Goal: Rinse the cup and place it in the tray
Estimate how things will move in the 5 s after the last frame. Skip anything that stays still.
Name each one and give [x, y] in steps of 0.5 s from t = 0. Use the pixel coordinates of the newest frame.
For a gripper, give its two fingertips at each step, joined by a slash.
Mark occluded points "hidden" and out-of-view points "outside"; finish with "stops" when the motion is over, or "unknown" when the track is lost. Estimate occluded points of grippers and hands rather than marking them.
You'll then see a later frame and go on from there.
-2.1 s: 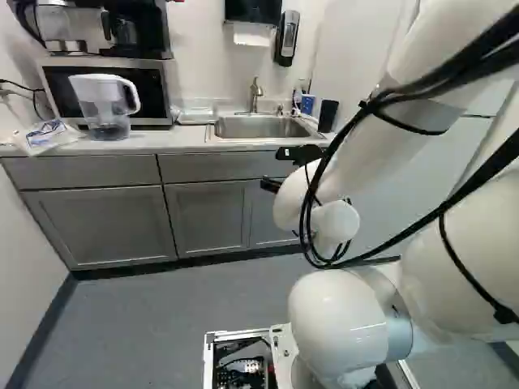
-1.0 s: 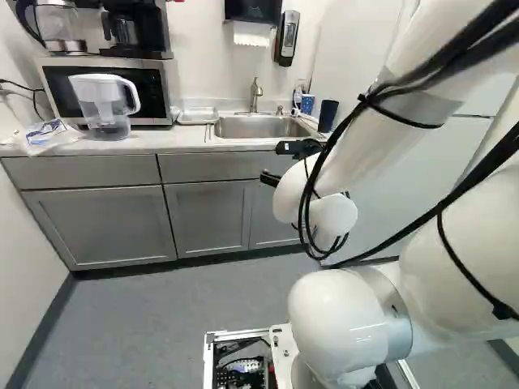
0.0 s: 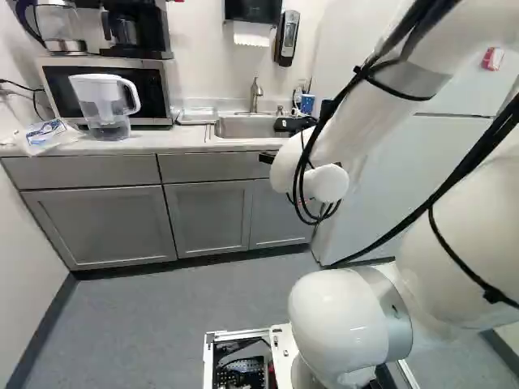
black robot gripper: [264, 154]/[305, 155] [263, 148]/[304, 149] [263, 143]/[304, 144] [263, 139]/[304, 140] [263, 136]/[304, 136] [263, 132]/[304, 133] [263, 128]/[304, 128] [263, 121]/[304, 122] [263, 112]/[304, 113] [263, 102]/[304, 103] [263, 93]/[304, 94]

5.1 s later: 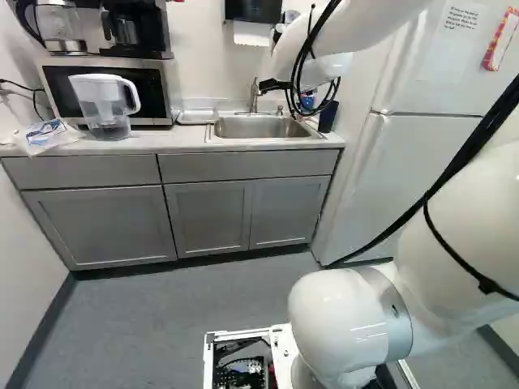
metal faucet handle: [255, 82] [255, 82] [255, 82] [255, 82] [256, 82] [257, 83] [256, 83] [254, 84] [250, 84] [241, 85] [237, 85]
black robot gripper: [263, 91]/[304, 92] [263, 83]/[304, 84] [264, 79]/[304, 81] stops

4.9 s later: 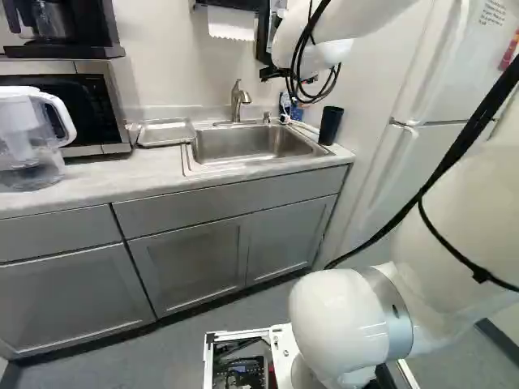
black robot gripper: [264, 79]/[304, 80] [264, 79]/[304, 80] [264, 79]/[304, 80] [264, 79]/[304, 80] [264, 79]/[304, 80] [264, 79]/[304, 80] [260, 79]/[300, 80] [255, 80]/[293, 82] [249, 83]/[285, 85] [242, 86]/[277, 88] [242, 88]/[276, 90]

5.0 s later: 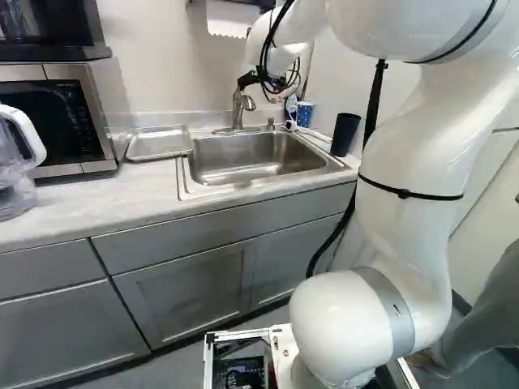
black robot gripper: [242, 88]/[276, 90] [241, 88]/[274, 90] [241, 87]/[274, 89] [240, 84]/[274, 86] [239, 82]/[273, 84] [239, 81]/[272, 83] [238, 82]/[272, 84] [237, 85]/[273, 87] [237, 94]/[275, 97] [242, 106]/[280, 109] [248, 118]/[286, 121]

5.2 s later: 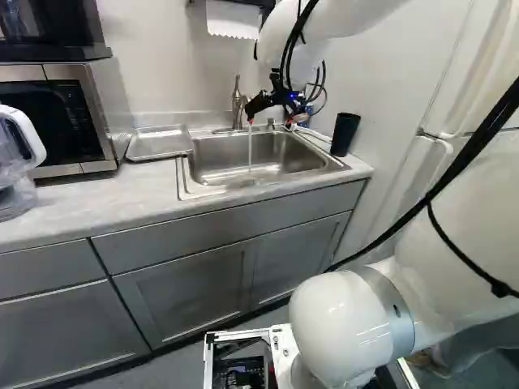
black robot gripper: [251, 122]/[289, 126] [257, 122]/[295, 125] [264, 121]/[301, 124] [270, 121]/[307, 123] [274, 121]/[311, 124] [279, 124]/[317, 128] [289, 129]/[326, 132] [299, 134]/[337, 137] [311, 134]/[348, 137] [320, 135]/[356, 138] [321, 136]/[357, 137]

